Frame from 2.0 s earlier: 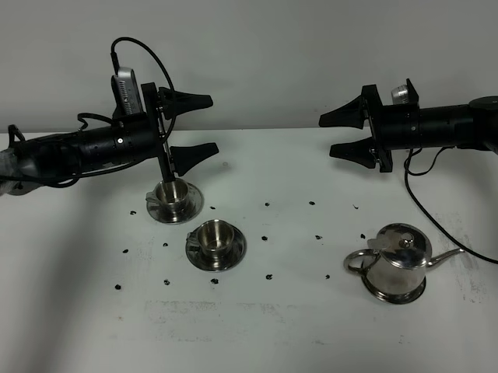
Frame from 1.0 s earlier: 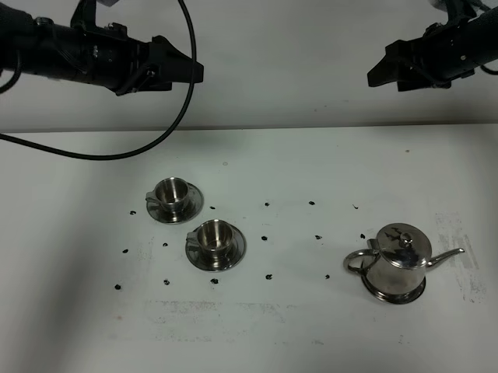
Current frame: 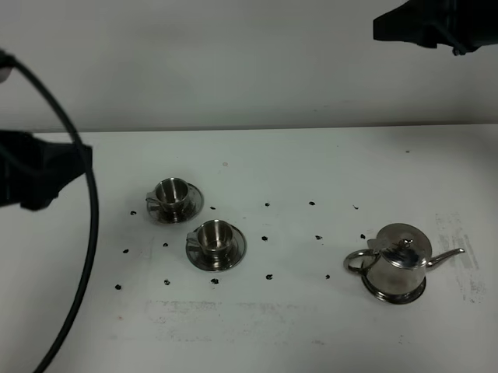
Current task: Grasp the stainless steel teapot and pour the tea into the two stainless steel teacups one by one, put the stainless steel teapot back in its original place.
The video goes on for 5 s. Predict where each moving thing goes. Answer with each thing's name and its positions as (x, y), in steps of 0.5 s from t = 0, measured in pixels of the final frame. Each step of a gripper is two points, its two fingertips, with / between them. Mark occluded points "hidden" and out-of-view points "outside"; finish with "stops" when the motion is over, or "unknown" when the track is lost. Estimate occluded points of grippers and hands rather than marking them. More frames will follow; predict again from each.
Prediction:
left gripper: (92, 157)/(54, 190) (26, 270)/(0, 291) outside outside outside outside outside outside outside outside outside
right gripper: (374, 30)/(416, 40) (337, 110)/(348, 127) (319, 146)/(323, 169) (314, 172)/(315, 197) (288, 187)/(292, 216) (267, 201)/(272, 234) (266, 207)/(269, 240) (287, 204)/(286, 230) (289, 214)/(280, 234) (316, 233)/(299, 245) (337, 259)/(309, 256)

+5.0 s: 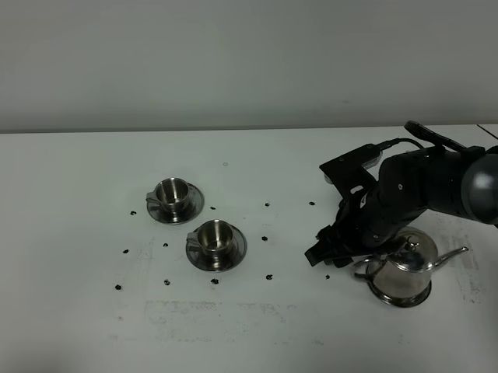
right gripper: (338, 261)/(310, 257) (348, 267)/(316, 262) (354, 282)/(324, 274) (351, 291)/(327, 279) (360, 270)/(332, 261) (377, 284)/(342, 276) (370, 321)/(336, 312) (375, 334)/(339, 322) (389, 332)/(351, 318) (395, 329)/(355, 313) (422, 279)/(383, 258)

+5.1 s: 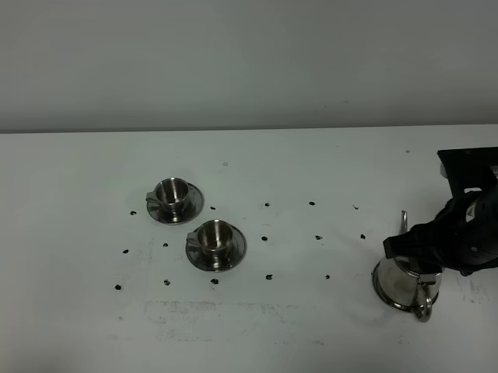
stainless steel teapot: (409, 269) (409, 269) (409, 269) (409, 268) (406, 265) (406, 257) (398, 237) (337, 220) (292, 221) (278, 229) (276, 227)
right gripper: (426, 270)/(387, 249) (422, 278)/(383, 251) (420, 284)/(381, 258) (416, 291)/(377, 264) (415, 296)/(376, 270) (421, 291)/(380, 269) (417, 275)/(377, 259) (366, 264)/(327, 263) (329, 253)/(295, 264) (325, 249)/(295, 270) (325, 237)/(302, 267)

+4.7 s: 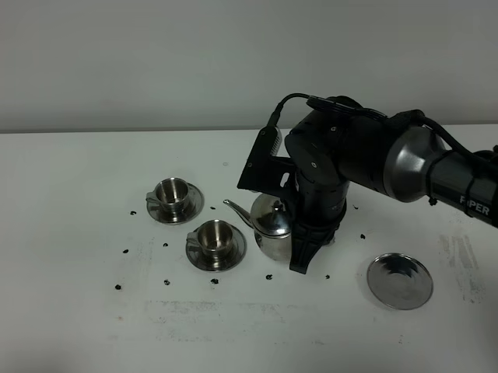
stainless steel teapot: (276, 226) (276, 227) (277, 229) (278, 224) (278, 217) (278, 214) (276, 212) (277, 210) stops
right gripper: (325, 240)/(299, 267) (325, 235)/(305, 266) (327, 232)/(310, 266) (327, 224)/(314, 262) (326, 217)/(318, 255) (325, 214)/(320, 252) (322, 208)/(321, 251) (322, 206)/(321, 248) (323, 205)/(323, 247) (322, 203)/(323, 246) (322, 201)/(324, 244)

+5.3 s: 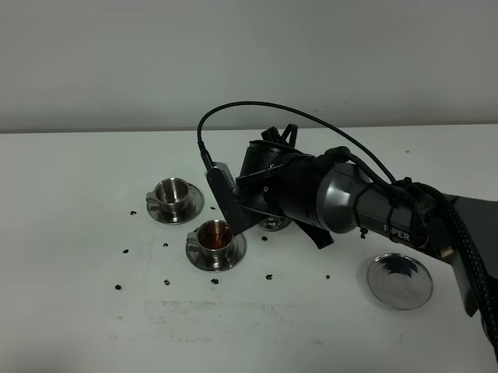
stainless steel teapot: (277, 206) (277, 206) (277, 205) (277, 204) (277, 201) (276, 203) (273, 207) (261, 215) (245, 238) (254, 253) (259, 247)
right gripper: (322, 200)/(324, 242) (321, 200)/(325, 242) (321, 199)/(325, 242) (321, 197)/(325, 239) (321, 194)/(325, 236) (321, 197)/(324, 238) (319, 203)/(320, 243) (312, 216)/(305, 254) (304, 247)/(280, 281) (302, 276)/(272, 299) (307, 269)/(277, 296)

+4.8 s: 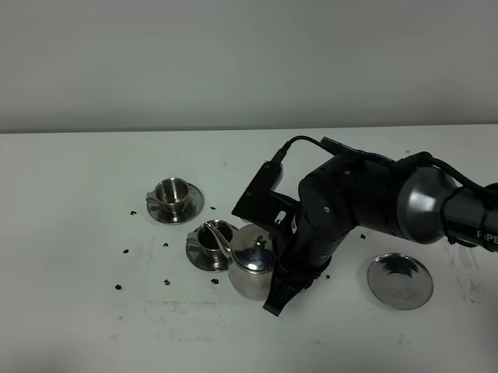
stainless steel teapot: (256, 260) (263, 227) (246, 166) (240, 177) (230, 175) (229, 169) (226, 166) (224, 165) stops
right gripper: (303, 283)/(272, 309) (312, 247)/(284, 277) (296, 179)/(271, 214) (285, 183)/(272, 216) (274, 176)/(267, 218) (271, 166)/(268, 212) (268, 162)/(267, 209) (266, 160)/(267, 207) (264, 157)/(269, 206) (259, 155)/(268, 204) (260, 152)/(269, 200)

